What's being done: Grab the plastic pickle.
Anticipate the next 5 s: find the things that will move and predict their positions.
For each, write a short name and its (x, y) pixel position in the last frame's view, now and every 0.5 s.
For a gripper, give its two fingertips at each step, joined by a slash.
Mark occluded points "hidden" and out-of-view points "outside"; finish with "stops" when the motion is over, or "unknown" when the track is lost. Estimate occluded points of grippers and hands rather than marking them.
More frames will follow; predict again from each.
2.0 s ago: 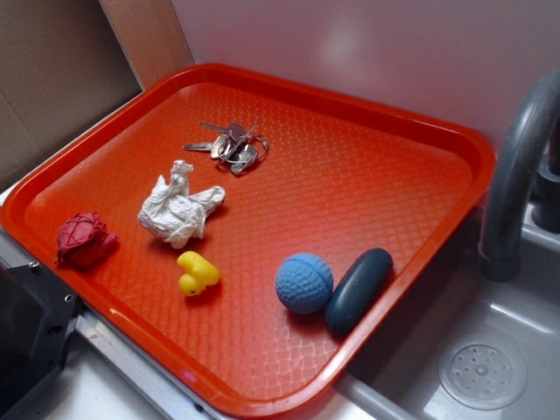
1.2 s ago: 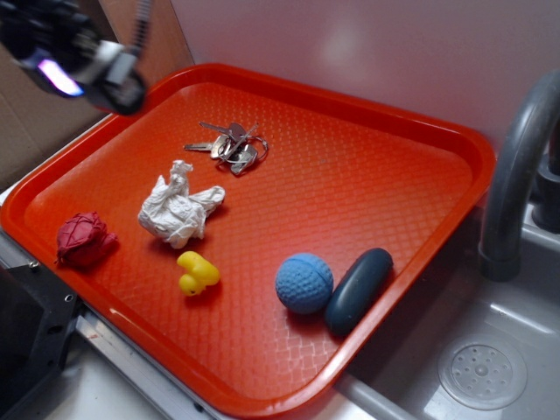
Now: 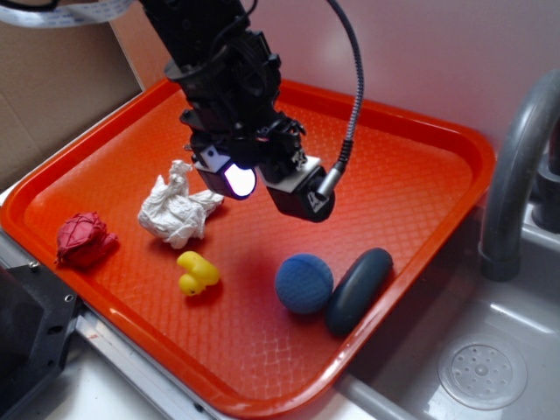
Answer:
dark green plastic pickle: (359, 291) (358, 292) (352, 296) (335, 292) (331, 286) (344, 297) (328, 322) (284, 348) (310, 348) stops
blue dimpled ball: (304, 283) (304, 284) (300, 285) (286, 282) (281, 276) (298, 275) (296, 275) (229, 324) (248, 347) (239, 361) (237, 360)
yellow rubber duck: (198, 273) (198, 273) (198, 273) (198, 273) (199, 273) (201, 274) (202, 274) (170, 273) stops
robot's right gripper: (263, 184)/(322, 196) (329, 241)/(392, 256) (352, 259)/(417, 284) (332, 259)/(391, 290) (318, 261)/(373, 291) (360, 273)/(409, 305) (346, 284)/(365, 299) (269, 254)/(291, 267) (253, 277)/(318, 298) (284, 301)/(354, 342) (299, 313)/(361, 347)

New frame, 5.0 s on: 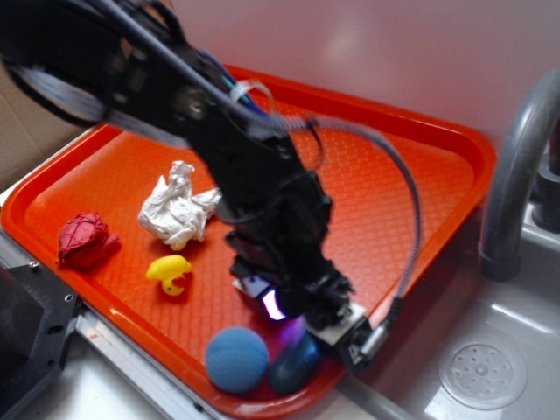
dark green plastic pickle: (310, 348) (307, 349) (307, 349) (307, 349) (307, 349) (290, 336) (290, 338) (293, 343) (293, 346) (205, 323) (185, 300)
blue dimpled ball: (237, 360) (232, 307) (220, 299) (216, 299) (230, 294) (210, 291) (211, 288) (218, 280) (215, 278) (187, 268) (193, 258)
yellow rubber duck: (170, 273) (170, 273) (170, 273) (170, 273) (170, 273) (170, 273) (170, 273) (170, 273) (170, 273) (151, 265) (144, 262)
robot's right gripper: (299, 313)/(361, 347) (334, 334)/(391, 389) (284, 321)/(335, 371) (273, 319)/(323, 362) (294, 325)/(346, 374) (256, 309)/(301, 355) (268, 303)/(313, 351) (298, 303)/(324, 345) (299, 312)/(318, 342) (224, 288)/(241, 313) (226, 198)/(239, 205)

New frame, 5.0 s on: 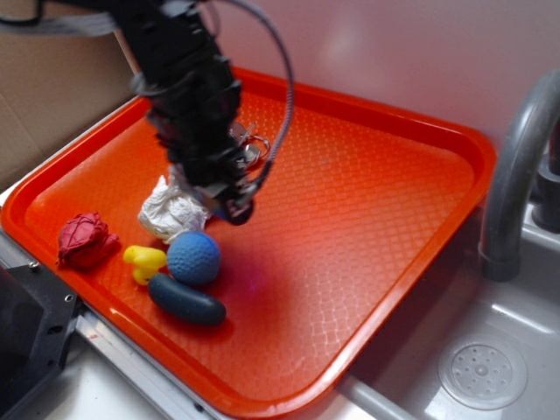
dark green plastic pickle: (185, 300) (185, 300) (185, 300) (181, 299) (174, 297) (170, 297) (167, 298) (156, 305) (157, 300) (157, 293) (166, 287)
blue dimpled ball: (193, 258) (194, 259) (194, 260) (197, 259) (201, 257) (197, 254) (174, 258) (164, 262) (168, 263) (169, 258) (169, 258)
yellow rubber duck: (144, 262) (144, 262) (144, 262) (144, 262) (144, 262) (142, 262) (128, 261) (110, 263) stops
robot's right gripper: (226, 198)/(239, 205) (245, 206)/(260, 244) (249, 232)/(227, 306) (239, 269)/(205, 339) (240, 269)/(210, 334) (235, 256)/(208, 318) (189, 266)/(181, 329) (179, 274)/(176, 335) (185, 277)/(187, 328) (188, 283)/(190, 315) (214, 254)/(224, 283)

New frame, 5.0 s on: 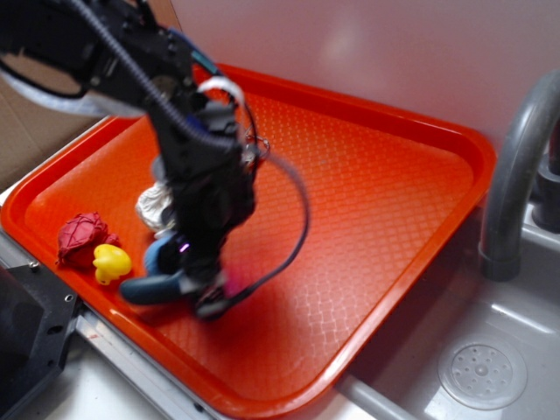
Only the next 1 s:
dark green plastic pickle: (166, 287) (232, 183) (173, 115)
blue dimpled ball: (169, 258) (224, 164) (165, 104)
crumpled white paper: (176, 204) (186, 199) (189, 198)
robot's right gripper: (214, 254)/(224, 283) (277, 128)/(302, 150) (195, 66)/(223, 73)

